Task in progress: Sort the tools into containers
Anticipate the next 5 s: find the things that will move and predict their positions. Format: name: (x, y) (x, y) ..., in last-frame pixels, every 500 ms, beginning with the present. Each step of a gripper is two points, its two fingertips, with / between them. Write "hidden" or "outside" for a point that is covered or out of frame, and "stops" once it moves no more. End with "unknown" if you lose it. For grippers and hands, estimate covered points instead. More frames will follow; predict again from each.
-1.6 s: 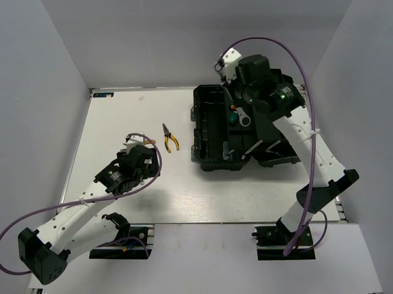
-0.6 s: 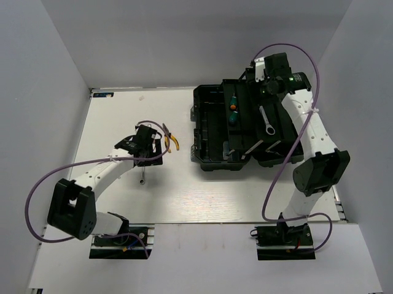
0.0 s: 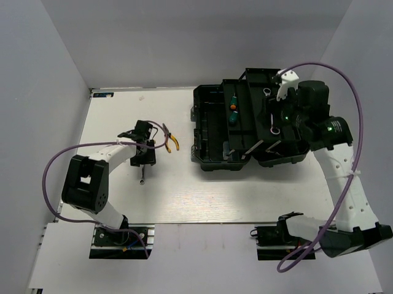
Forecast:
small silver wrench: (143, 170) (144, 169) (150, 170) (179, 136) (216, 96) (259, 92) (266, 101) (268, 108) hidden (268, 108) (268, 108)
robot's left gripper: (139, 165)/(151, 164) (141, 168)/(147, 167) (149, 168)/(150, 168) (166, 155)/(167, 155) (218, 90)/(219, 91) (266, 96)/(267, 96) (264, 95)/(268, 94) (249, 100)/(250, 100) (136, 154)/(156, 147) (129, 177)/(148, 168) (134, 178)/(151, 168)
robot's right gripper: (258, 116)/(271, 112) (254, 124)/(266, 119) (252, 126)/(270, 119) (251, 127)/(268, 121) (281, 118)/(281, 118) (291, 117)/(291, 117) (291, 117)/(291, 117) (264, 123)/(268, 122) (182, 124)/(188, 118) (176, 142)/(184, 134) (172, 144)/(180, 138)

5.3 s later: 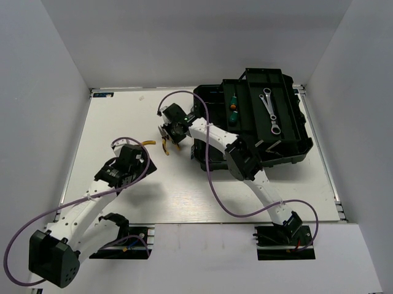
yellow-handled pliers: (168, 140) (170, 139) (192, 118) (207, 126) (207, 131) (206, 131) (206, 131) (208, 132) stops
yellow-handled pliers: (139, 149) (139, 149) (139, 149) (139, 149) (140, 149) (156, 128) (201, 99) (213, 132) (217, 136) stops
robot's left gripper: (135, 177)/(153, 167) (136, 180)/(151, 169) (134, 166)/(148, 155) (133, 162)/(146, 152) (139, 157)/(140, 156) (149, 144)/(150, 144) (196, 104)/(196, 104) (206, 125)/(214, 126) (205, 117)/(205, 117) (170, 139)/(185, 140) (170, 148)/(184, 148)
robot's right gripper: (175, 141)/(175, 141) (177, 139)/(177, 139) (194, 111)/(195, 111) (215, 114)/(218, 110) (211, 119)/(221, 110) (242, 108)/(242, 108) (291, 110)/(291, 110) (301, 119)/(306, 118) (314, 132)/(326, 133) (306, 126)/(317, 129) (310, 116)/(321, 118)

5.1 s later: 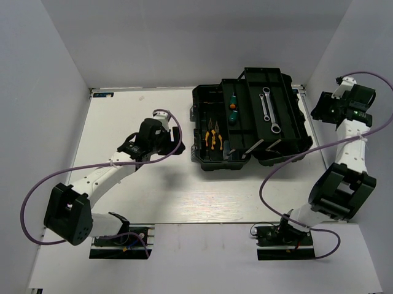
large silver wrench: (271, 110) (271, 110) (271, 110) (272, 111) (268, 111) (256, 111) (240, 111) (226, 109) hidden hidden hidden
small silver wrench: (264, 107) (264, 107) (264, 107) (264, 108) (261, 108) (249, 107) (238, 108) hidden hidden hidden hidden
black toolbox: (251, 120) (251, 120) (251, 120) (251, 120) (251, 120) (248, 118) (242, 114) (231, 114) (226, 115) (225, 116) (220, 120)
green screwdriver with orange cap: (233, 101) (233, 101) (233, 101) (234, 101) (232, 102) (226, 101) (220, 101) hidden hidden hidden hidden
stubby green screwdriver: (233, 116) (233, 116) (233, 116) (234, 117) (232, 117) (225, 116) (219, 116) hidden hidden hidden hidden
robot's left gripper: (170, 146)/(185, 147) (172, 146)/(186, 147) (176, 151)/(190, 151) (187, 141)/(201, 141) (196, 144)/(207, 144) (197, 145)/(207, 145) (197, 145)/(207, 145) (198, 144)/(208, 144) (196, 142)/(207, 143) (188, 109)/(204, 110) (183, 126)/(192, 126)
robot's right gripper: (312, 113)/(323, 114) (301, 117)/(309, 119) (296, 114)/(304, 116) (296, 116)/(300, 116) (297, 114)/(299, 114) (288, 101)/(291, 100) (253, 90)/(254, 90) (215, 110)/(220, 105) (228, 112)/(234, 106) (233, 121)/(241, 114) (247, 122)/(247, 122)

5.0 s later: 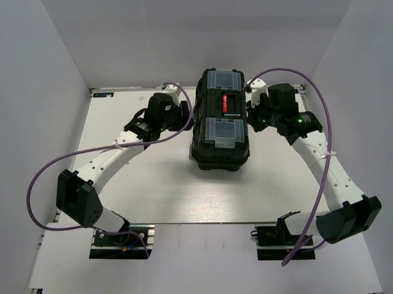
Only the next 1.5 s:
robot's left gripper: (183, 122)/(194, 122) (188, 142)/(193, 142) (184, 144)/(190, 144) (155, 138)/(175, 140)
robot's right gripper: (247, 121)/(247, 121) (259, 128)/(259, 128) (268, 126)/(268, 126) (268, 142)/(289, 137)

